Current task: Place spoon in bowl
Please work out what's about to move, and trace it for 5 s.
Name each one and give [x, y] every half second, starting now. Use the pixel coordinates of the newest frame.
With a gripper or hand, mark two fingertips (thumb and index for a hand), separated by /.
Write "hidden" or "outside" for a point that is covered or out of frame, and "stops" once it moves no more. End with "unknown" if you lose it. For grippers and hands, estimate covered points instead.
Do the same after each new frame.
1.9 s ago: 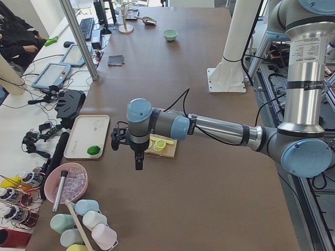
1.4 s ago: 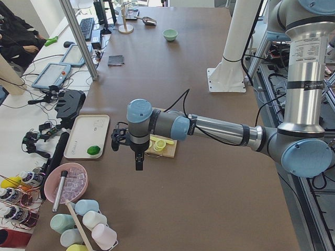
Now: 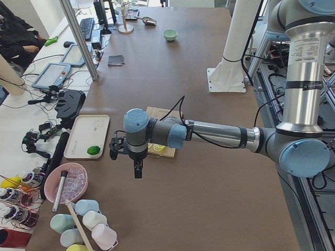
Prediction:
light green bowl: [170, 35] [170, 35] [170, 35] [170, 35] [170, 35] [169, 36] [168, 38] [164, 39] [162, 47] [161, 58] [160, 69]
robot's left gripper: [139, 176]/[139, 158] [139, 177]/[139, 159] [139, 178]/[139, 160] [139, 179]/[139, 161] [139, 179]/[139, 161] [139, 180]/[140, 162] [140, 180]/[140, 162] [140, 180]/[140, 162] [141, 183]/[140, 164] [141, 197]/[140, 178] [142, 200]/[141, 181]
robot's right gripper: [163, 10]/[165, 5] [163, 12]/[165, 7] [163, 25]/[165, 19] [167, 32]/[168, 26] [170, 35]/[171, 29] [171, 36]/[171, 32] [171, 36]/[171, 35] [167, 37]/[167, 37] [163, 43]/[163, 43] [161, 57]/[161, 57] [162, 68]/[162, 68]

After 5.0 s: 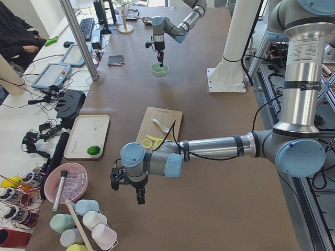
robot's left gripper: [142, 200]/[141, 181] [142, 200]/[141, 181] [141, 198]/[140, 179] [140, 170]/[139, 154] [150, 140]/[150, 126] [157, 126]/[160, 114] [157, 121]/[163, 110] [153, 121]/[161, 111] [155, 125]/[164, 117] [157, 127]/[165, 120] [157, 129]/[165, 121]
robot's right gripper: [162, 68]/[162, 68] [165, 72]/[165, 72] [164, 74]/[165, 72] [159, 67]/[162, 63] [156, 60]/[160, 56] [156, 55]/[160, 52] stops

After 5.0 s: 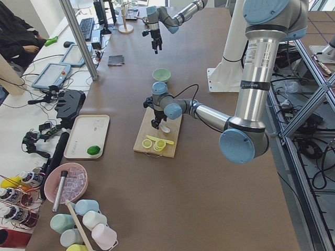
white spoon: [162, 127] [162, 121] [163, 116] [162, 109] [161, 96] [163, 87] hidden hidden [157, 77] stops
robot's left gripper: [157, 129]/[164, 122] [158, 127]/[163, 123] [160, 123]/[161, 123] [161, 111]/[162, 111] [158, 98]/[158, 97] [162, 85]/[162, 84] [160, 75]/[160, 74] [161, 74]/[161, 73] [158, 74]/[158, 73] stops

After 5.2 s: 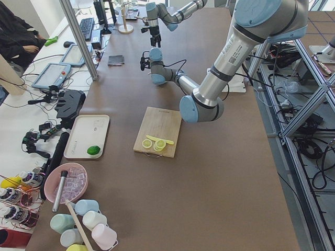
robot's left gripper: [156, 74]/[156, 73] [155, 75]/[155, 72] [154, 78]/[154, 67] [145, 82]/[143, 69] [121, 110]/[120, 96] [115, 133]/[119, 118] [135, 169]/[137, 152] [134, 178]/[136, 160] [135, 181]/[136, 162] [131, 179]/[132, 161] [130, 178]/[131, 160]
robot's right gripper: [156, 53]/[160, 50] [156, 53]/[160, 50] [156, 52]/[160, 49] [156, 47]/[160, 45] [152, 36]/[156, 33] [156, 27]/[157, 21] [165, 22]/[166, 16] [169, 19]/[170, 14] stops

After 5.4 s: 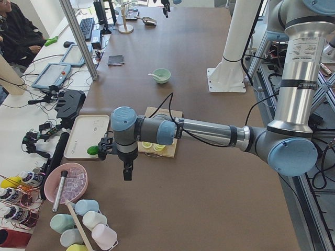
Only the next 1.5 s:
green-handled reacher tool: [51, 41] [51, 37] [51, 34] [51, 30]
hand on the left: [40, 47]/[41, 50] [42, 43]/[43, 46] [44, 39]/[46, 41] [46, 35]/[49, 37]
robot's right gripper: [168, 20]/[170, 14] [169, 18]/[169, 13] [171, 14]/[171, 10] [171, 11]/[172, 6]

